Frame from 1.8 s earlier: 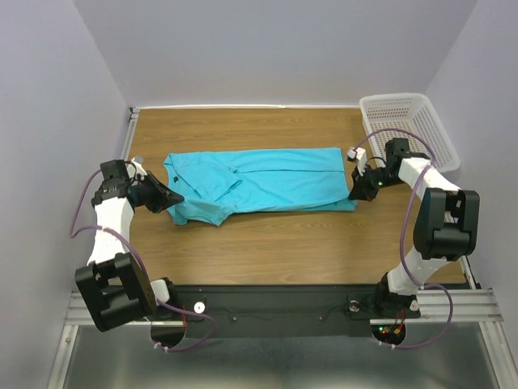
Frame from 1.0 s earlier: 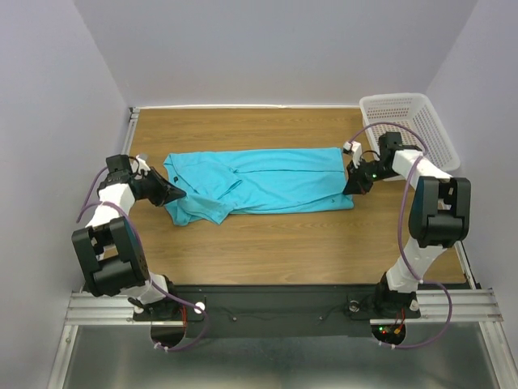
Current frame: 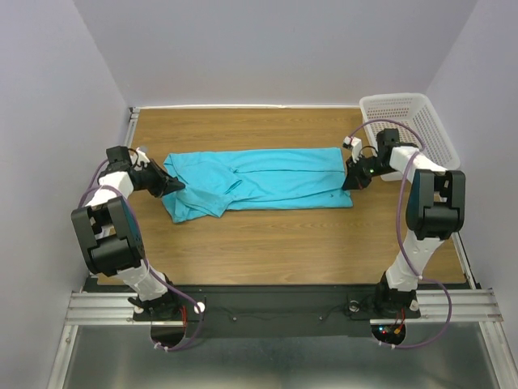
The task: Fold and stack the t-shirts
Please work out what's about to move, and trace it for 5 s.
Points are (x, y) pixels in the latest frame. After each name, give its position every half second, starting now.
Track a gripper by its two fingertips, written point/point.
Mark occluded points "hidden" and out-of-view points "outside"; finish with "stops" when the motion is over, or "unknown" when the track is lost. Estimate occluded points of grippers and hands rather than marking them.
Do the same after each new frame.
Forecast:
robot's left gripper: (184, 185)/(184, 185) (184, 182)/(184, 182) (184, 183)/(184, 183) (185, 176)/(185, 176) (187, 176)/(187, 176) (188, 176)/(188, 176) (188, 174)/(188, 174) (188, 170)/(188, 170) (182, 156)/(184, 153) (170, 176)/(174, 174) (175, 203)/(180, 201)
robot's right gripper: (342, 189)/(342, 189) (342, 188)/(342, 188) (342, 188)/(342, 188) (343, 188)/(343, 188) (343, 187)/(343, 187) (343, 187)/(343, 187) (343, 187)/(343, 187) (343, 186)/(343, 186) (341, 179)/(346, 176) (335, 184)/(338, 181) (334, 185)/(338, 182)

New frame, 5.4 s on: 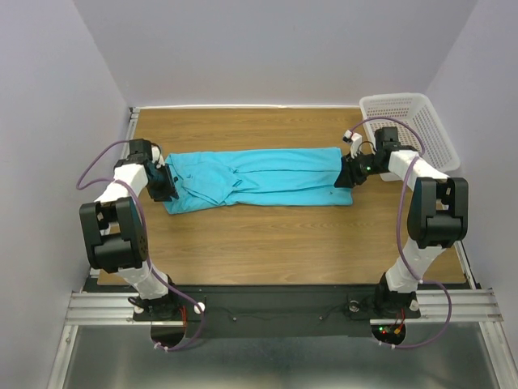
robot's left gripper: (172, 199)/(178, 197) (174, 204)/(180, 201) (181, 202)/(181, 202) (180, 199)/(180, 199) (169, 186)/(169, 186) (165, 192)/(165, 192) (172, 183)/(172, 183) (163, 183)/(166, 183) (147, 175)/(159, 172) (166, 198)/(176, 193) (169, 203)/(171, 202)
robot's right gripper: (334, 185)/(338, 182) (335, 186)/(338, 183) (337, 189)/(340, 187) (338, 202)/(338, 202) stops

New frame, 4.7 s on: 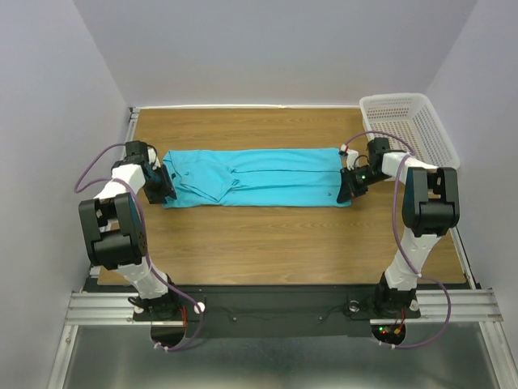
robot's left gripper: (167, 201)/(176, 197) (170, 205)/(170, 204) (163, 188)/(163, 188) (163, 196)/(167, 195) (166, 160)/(174, 158) (210, 186)/(217, 183) (209, 190)/(218, 186) (211, 191)/(219, 186) (213, 194)/(219, 190) (217, 196)/(217, 196) (216, 175)/(216, 175)

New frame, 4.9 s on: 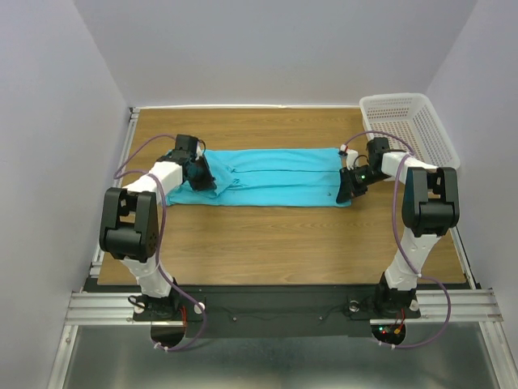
robot's left gripper: (216, 186)/(216, 186) (220, 154)/(220, 154) (213, 154)/(216, 153) (206, 171)/(206, 171) (205, 186)/(205, 186) (203, 172)/(203, 172) (189, 159)/(191, 158) (206, 168)/(206, 168) (215, 169)/(215, 169) (210, 151)/(212, 150) (164, 174)/(170, 171)

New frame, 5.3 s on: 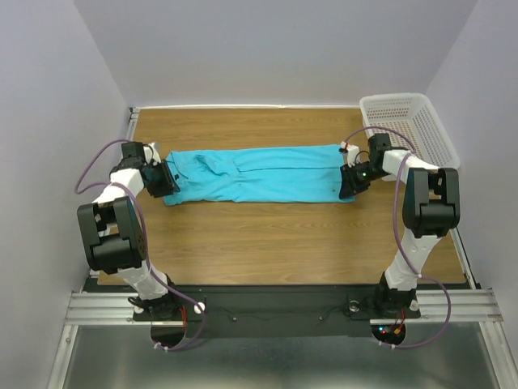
robot's left gripper: (173, 192)/(180, 189) (175, 193)/(183, 191) (177, 196)/(177, 196) (169, 202)/(169, 202) (165, 211)/(170, 209) (173, 180)/(181, 177) (188, 177)/(194, 174) (190, 188)/(196, 186) (193, 203)/(200, 200) stops
robot's right gripper: (340, 197)/(343, 196) (340, 197)/(343, 196) (343, 197)/(345, 196) (347, 196)/(348, 196) (349, 196)/(352, 194) (346, 189)/(350, 187) (275, 169)/(278, 165) (234, 176)/(240, 175) (233, 174)/(237, 173) (237, 171)/(237, 171) (240, 166)/(240, 166)

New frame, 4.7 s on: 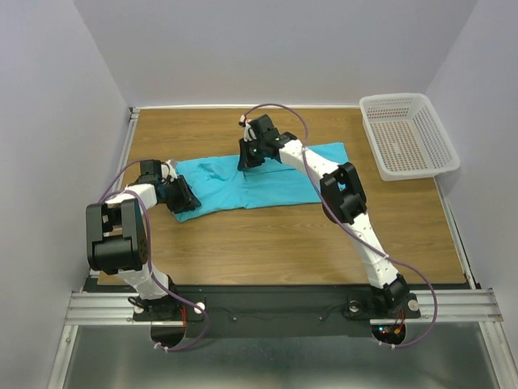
robot's left gripper: (194, 207)/(200, 204) (195, 206)/(201, 203) (195, 206)/(201, 203) (190, 194)/(197, 191) (181, 216)/(189, 210) (182, 223)/(190, 216) (183, 216)/(184, 215) (179, 215)/(179, 215) stops
robot's right gripper: (239, 169)/(239, 169) (240, 163)/(240, 163) (244, 164)/(248, 163) (258, 157)/(266, 150) (322, 195)/(330, 188) (331, 195)/(339, 189) (333, 196)/(342, 189) (346, 205)/(353, 193) (348, 211)/(350, 201) (349, 206)/(351, 196) (348, 210)/(349, 201)

